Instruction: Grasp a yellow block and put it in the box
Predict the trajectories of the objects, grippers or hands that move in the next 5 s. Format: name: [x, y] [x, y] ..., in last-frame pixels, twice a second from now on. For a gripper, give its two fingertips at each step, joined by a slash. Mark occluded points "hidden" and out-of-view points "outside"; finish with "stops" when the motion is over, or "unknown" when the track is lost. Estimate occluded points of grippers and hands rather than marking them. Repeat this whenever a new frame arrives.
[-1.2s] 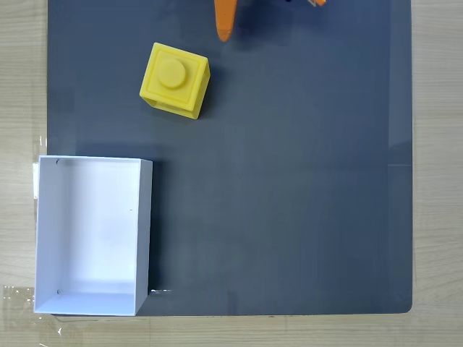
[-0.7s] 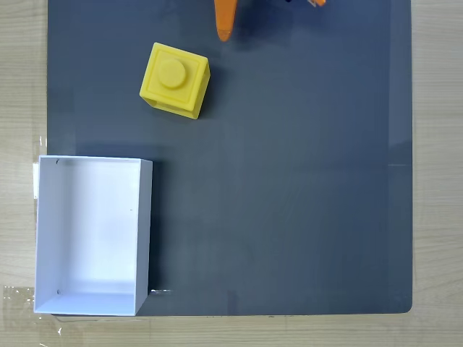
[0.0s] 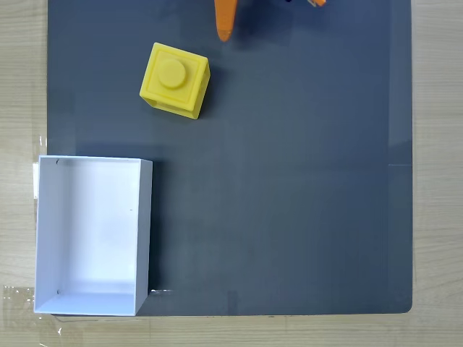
yellow block: [175, 80] [175, 80] [175, 80] [175, 80] [175, 80] [175, 80] [194, 103] [138, 172] [63, 252] [78, 249] [89, 248]
gripper: [232, 41]/[237, 41] [250, 59]/[256, 57] [177, 59]/[184, 59] [169, 36]/[221, 26] [177, 46]/[239, 32] [194, 58]/[244, 43] [196, 70]/[228, 58] [156, 170]/[210, 163] [84, 236]/[127, 236] [105, 232]/[141, 231] [103, 229]/[157, 225]

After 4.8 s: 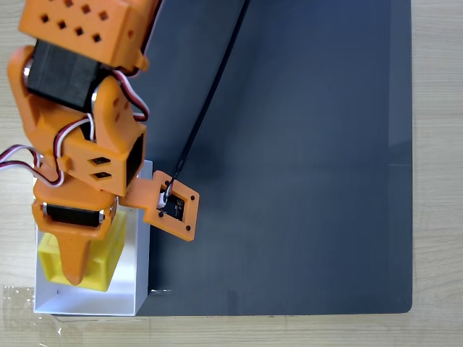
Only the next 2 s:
yellow block: [82, 246] [98, 252] stops
gripper: [102, 229]/[147, 227] [104, 232]/[161, 227] [139, 143]/[144, 143] [214, 53]/[216, 53] [224, 41]/[226, 40]

